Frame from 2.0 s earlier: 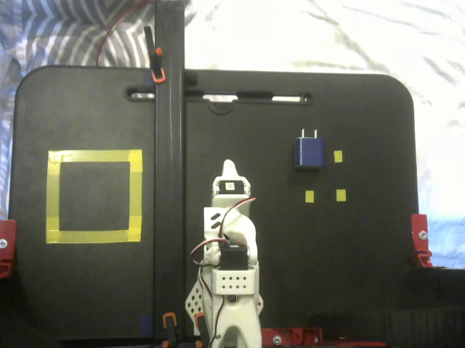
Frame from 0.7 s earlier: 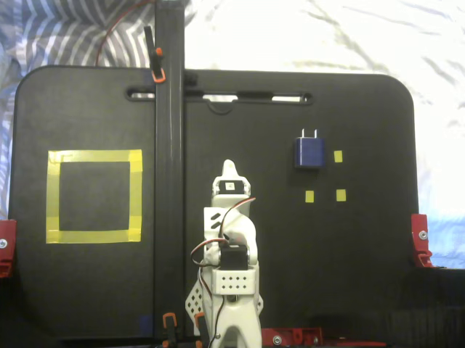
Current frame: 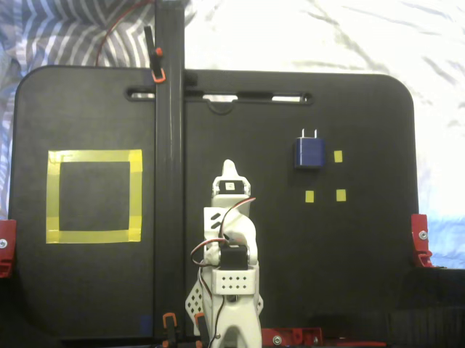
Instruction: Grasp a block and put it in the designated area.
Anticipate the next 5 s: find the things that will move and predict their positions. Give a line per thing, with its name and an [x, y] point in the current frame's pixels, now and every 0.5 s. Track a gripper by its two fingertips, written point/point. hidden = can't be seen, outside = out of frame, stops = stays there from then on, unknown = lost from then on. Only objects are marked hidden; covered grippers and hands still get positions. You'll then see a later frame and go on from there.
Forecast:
white robot gripper: [228, 161]/[229, 164] [228, 161]/[229, 164] [228, 161]/[229, 164] [231, 156]/[232, 158] [238, 142]/[241, 142] [244, 129]/[250, 129] [262, 128]/[268, 130] [286, 136]/[292, 138] [307, 143]/[313, 145] [315, 146]/[321, 149] [310, 148]/[324, 151]

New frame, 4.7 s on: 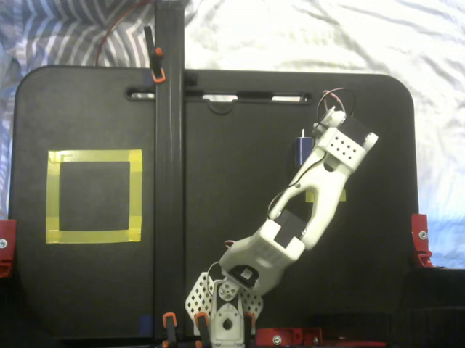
white robot gripper: [318, 148]/[325, 150] [304, 148]/[324, 152] [291, 149]/[323, 153] [277, 149]/[322, 154] [285, 149]/[320, 154] [290, 149]/[320, 154] [288, 148]/[319, 153] [285, 144]/[316, 149] [284, 141]/[315, 146] [286, 141]/[317, 146] [285, 146]/[315, 151]

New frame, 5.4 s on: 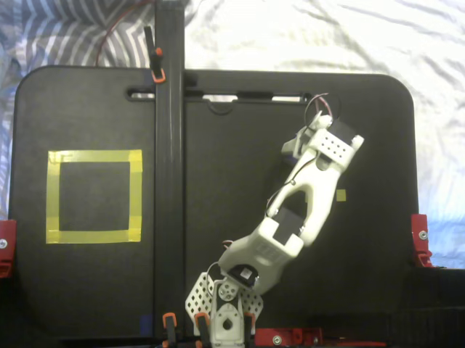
white robot gripper: [283, 152]/[314, 156] [282, 151]/[313, 155] [280, 148]/[310, 152] [261, 145]/[292, 146] [238, 144]/[270, 142] [186, 163]/[215, 153] [144, 182]/[168, 165] [116, 198]/[136, 177] [100, 206]/[118, 183] [97, 207]/[115, 184] [96, 209]/[115, 184]

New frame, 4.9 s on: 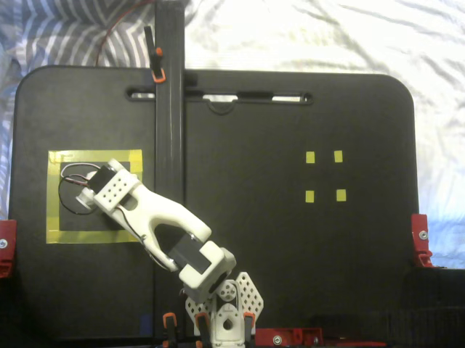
white robot gripper: [97, 207]/[115, 184] [94, 212]/[114, 184] [98, 198]/[123, 172] [102, 199]/[128, 173] [107, 191]/[131, 164] [164, 128]/[187, 124] [217, 97]/[223, 102] [230, 114]/[231, 119] [229, 135]/[231, 137] [227, 152]/[229, 156] [227, 159]/[227, 163]

